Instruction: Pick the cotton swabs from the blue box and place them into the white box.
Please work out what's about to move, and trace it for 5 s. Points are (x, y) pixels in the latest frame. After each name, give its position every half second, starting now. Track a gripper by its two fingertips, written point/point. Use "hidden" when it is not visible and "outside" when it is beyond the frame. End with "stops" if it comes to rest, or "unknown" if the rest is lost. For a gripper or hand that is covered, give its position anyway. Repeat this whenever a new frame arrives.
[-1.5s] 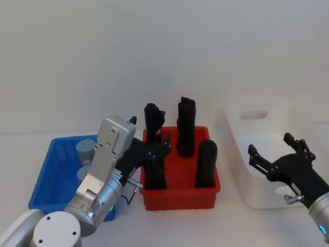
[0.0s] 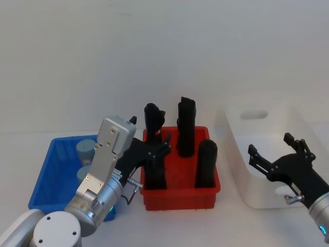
right gripper: (251, 147)/(286, 135) (251, 147)/(287, 135) (252, 147)/(288, 135) (252, 147)/(288, 135) (241, 146)/(274, 132) (227, 148)/(258, 131) (207, 157)/(236, 137) (195, 160)/(221, 140) (186, 161)/(209, 142) (186, 159)/(207, 144) (190, 155)/(207, 145)

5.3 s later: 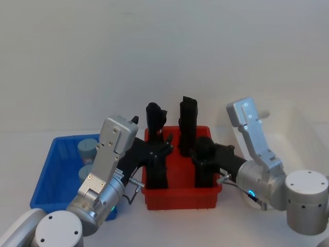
black cylindrical roll: (204, 164) (208, 139) (239, 111) (271, 90) (288, 133) (300, 169) (296, 170) (291, 171) (289, 172) stops
left gripper: (136, 118)/(171, 136) (135, 118)/(169, 136) (135, 118)/(169, 136) (135, 118)/(169, 136) (135, 118)/(169, 136) (129, 120)/(164, 137) (99, 130)/(136, 145) (69, 140)/(109, 152) (70, 145)/(108, 156) (81, 148)/(116, 158) (78, 155)/(111, 164)
right gripper: (192, 152)/(207, 144) (196, 122)/(213, 115) (229, 93)/(249, 88) (262, 71)/(284, 67) (269, 81)/(298, 74) (274, 90)/(309, 80) (276, 91)/(311, 81) stops

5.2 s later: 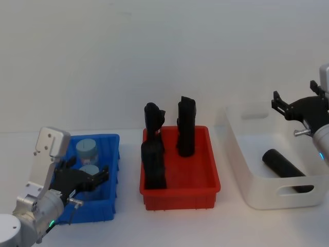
cotton swab jar with light blue lid: (90, 182) (90, 182) (90, 182) (90, 181) (90, 181) (92, 174) (103, 143) (113, 111) (135, 80) (175, 48) (215, 44)
left gripper: (74, 158)/(107, 167) (72, 163)/(103, 171) (71, 167)/(102, 173) (75, 167)/(102, 173) (78, 167)/(102, 173) (83, 161)/(104, 166) (92, 127)/(115, 135) (102, 93)/(127, 104) (124, 58)/(150, 73) (164, 23)/(192, 45) (206, 17)/(234, 43)
right gripper: (276, 93)/(313, 82) (276, 93)/(313, 82) (276, 93)/(313, 82) (276, 93)/(313, 82) (277, 93)/(314, 82) (276, 93)/(313, 82) (267, 95)/(304, 83) (259, 97)/(294, 83) (247, 101)/(281, 84) (229, 108)/(261, 87) (209, 106)/(241, 81)

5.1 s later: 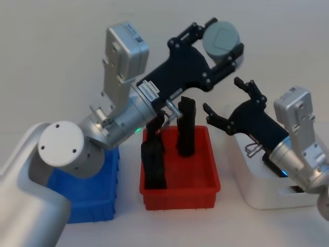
cotton swab jar with light blue lid: (223, 47) (236, 61) (231, 62) (231, 64) (232, 68) (231, 71) (231, 71) (231, 71) (232, 71) (234, 71) (236, 69)
left gripper: (215, 20)/(242, 46) (229, 35)/(254, 60) (224, 37)/(249, 61) (225, 39)/(250, 63) (225, 44)/(250, 67) (225, 46)/(249, 70) (225, 46)/(249, 70) (225, 46)/(249, 70) (226, 46)/(250, 70) (227, 46)/(252, 72) (222, 45)/(253, 77)
right gripper: (205, 105)/(236, 79) (202, 98)/(237, 72) (208, 99)/(243, 72) (211, 99)/(246, 71) (213, 95)/(249, 66) (216, 93)/(253, 62) (218, 90)/(252, 63) (220, 88)/(250, 64) (222, 86)/(249, 65) (224, 86)/(251, 65) (226, 85)/(252, 63)

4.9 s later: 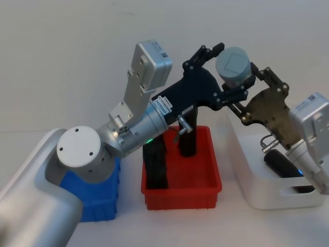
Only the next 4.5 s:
cotton swab jar with light blue lid: (234, 70) (240, 67) (274, 59) (312, 67) (317, 92) (285, 108) hidden hidden hidden hidden
right gripper: (225, 86)/(251, 64) (230, 83)/(257, 62) (261, 74)/(291, 59) (297, 80)/(323, 71) (302, 103)/(328, 96) (276, 121)/(301, 111) (244, 138)/(273, 114) (238, 143)/(266, 120) (231, 148)/(260, 125) (228, 151)/(256, 129)

